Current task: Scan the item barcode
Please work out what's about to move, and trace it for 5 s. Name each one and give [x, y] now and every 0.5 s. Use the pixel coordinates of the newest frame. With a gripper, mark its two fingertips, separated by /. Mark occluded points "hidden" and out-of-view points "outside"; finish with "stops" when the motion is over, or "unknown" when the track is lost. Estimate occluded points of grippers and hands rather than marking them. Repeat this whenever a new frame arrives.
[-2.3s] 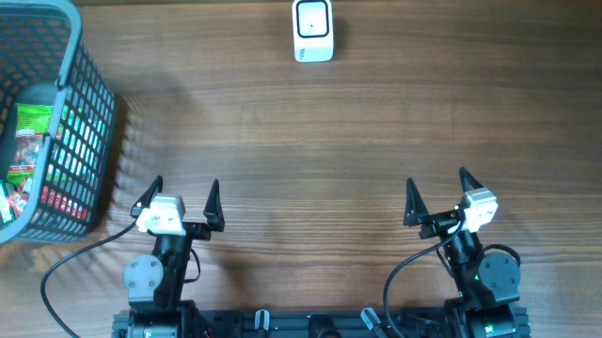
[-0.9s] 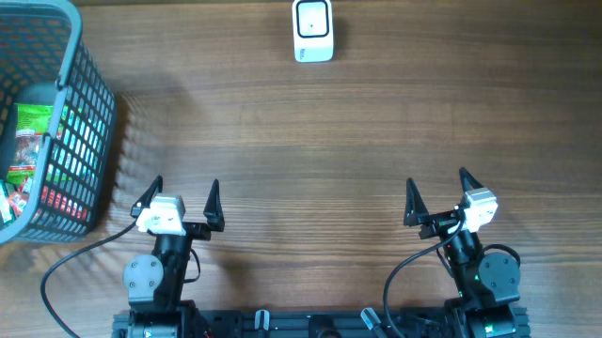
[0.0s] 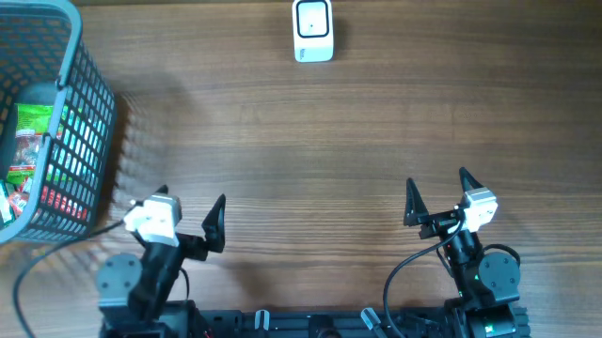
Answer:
teal packet: [79, 134] hidden hidden [79, 134] [79, 134] [79, 134] [77, 133] [44, 111] [13, 71] [151, 97] [304, 146]
robot's left gripper: [169, 186]/[220, 194] [148, 100]/[204, 102] [30, 49]/[60, 25] outside [31, 155]/[61, 118] [54, 169]/[83, 135] [75, 168]/[93, 145] [79, 149]/[80, 149] outside [179, 102]/[179, 102] [293, 164]/[294, 164]

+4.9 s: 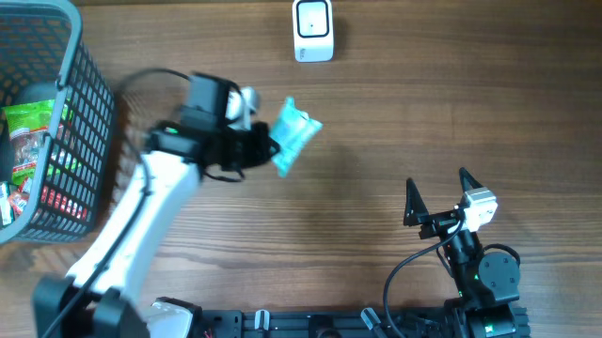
teal packet: [293, 135] [323, 169] [320, 172] [320, 172] [321, 170] [321, 168] [322, 166] [324, 166] stops
robot's left gripper: [279, 151]/[280, 151] [300, 188]/[329, 181] [314, 167]/[315, 167] [314, 190]/[321, 189] [301, 167]/[309, 167] [296, 180]/[307, 180] [292, 166]/[297, 166] [306, 168]/[306, 168] [284, 149]/[287, 148] [26, 72]/[66, 29] outside/[8, 93]

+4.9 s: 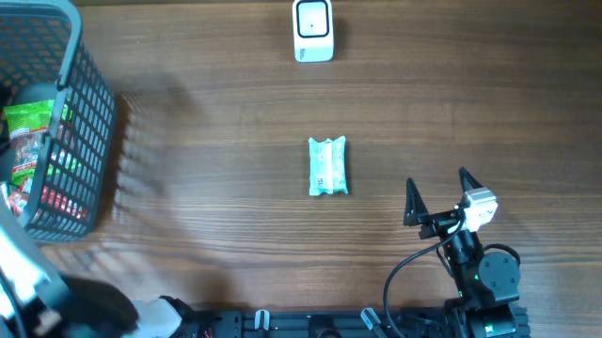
green snack bag: [39, 141] [39, 141] [43, 137] [47, 133] [49, 130] [49, 130] [49, 130] [44, 131] [83, 132] [153, 133] [221, 136]
robot's left gripper: outside [8, 147]/[39, 111] [29, 160]/[67, 134] [26, 147]/[68, 125] [31, 136]/[75, 118] [36, 142]/[79, 125] [35, 137]/[79, 121] [43, 141]/[70, 132] [39, 130]/[39, 130] [17, 79]/[17, 79] [237, 143]/[237, 143]

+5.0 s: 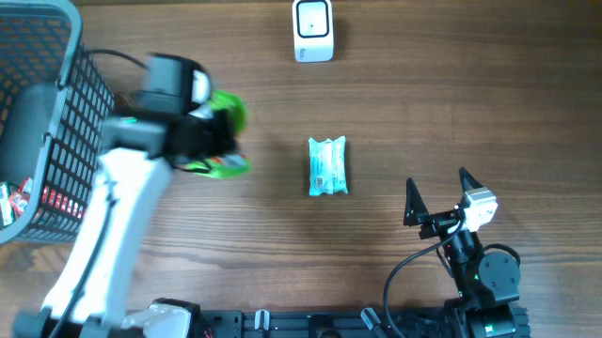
teal packet: [327, 166] [327, 166] [327, 166] [327, 166] [327, 166] [327, 166] [330, 167] [334, 168] [338, 170] stops
green snack bag: [218, 134] [263, 162] [275, 170] [275, 170] [276, 169] [267, 158] [270, 158] [279, 163] [287, 168] stops
robot's left gripper: [228, 138]/[229, 138] [259, 173]/[296, 168] [286, 164]/[287, 164] [287, 181]/[287, 181] [279, 190]/[279, 190] [243, 185]/[248, 184] [237, 141]/[237, 141] [262, 147]/[262, 147] [289, 155]/[289, 155] [226, 146]/[248, 139] outside/[32, 62]

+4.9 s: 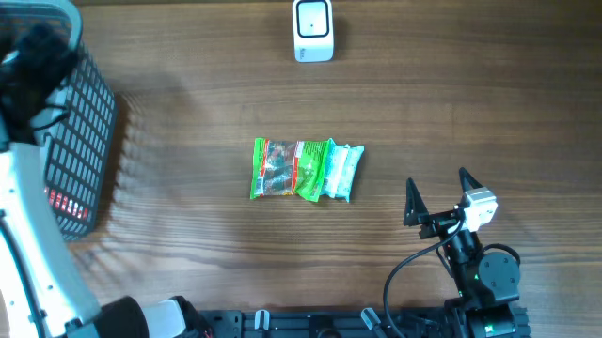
small red and white pack: hidden [21, 200] [21, 200] hidden hidden hidden hidden [241, 165] stops
robot's left gripper: [11, 93]/[53, 48] outside/[17, 157] [15, 220]/[36, 177] [26, 216]/[40, 189] [32, 206]/[33, 206] outside [82, 118]/[85, 116] [217, 155]/[219, 154] [237, 165]/[241, 165] [226, 167]/[251, 162] [216, 144]/[242, 141]

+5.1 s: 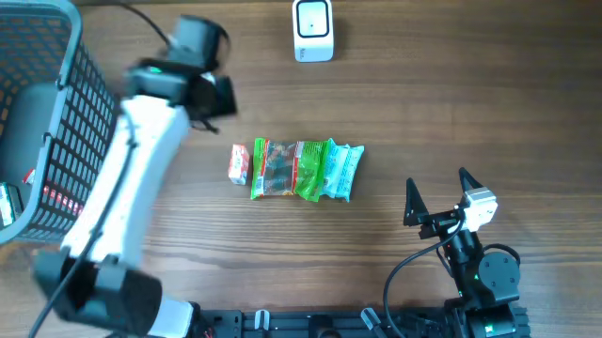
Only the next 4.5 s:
long red stick packet: [56, 194] [56, 194] [56, 194] [57, 191] [78, 184] [129, 176] [180, 168] [211, 163] stops
robot's left gripper: [197, 109]/[226, 103] outside [27, 194]/[47, 164] [57, 195]/[68, 179] [35, 170]/[35, 169] [34, 87]/[34, 87] [188, 126]/[189, 126] [201, 167]/[212, 164] [184, 109]/[187, 108] outside/[10, 71]

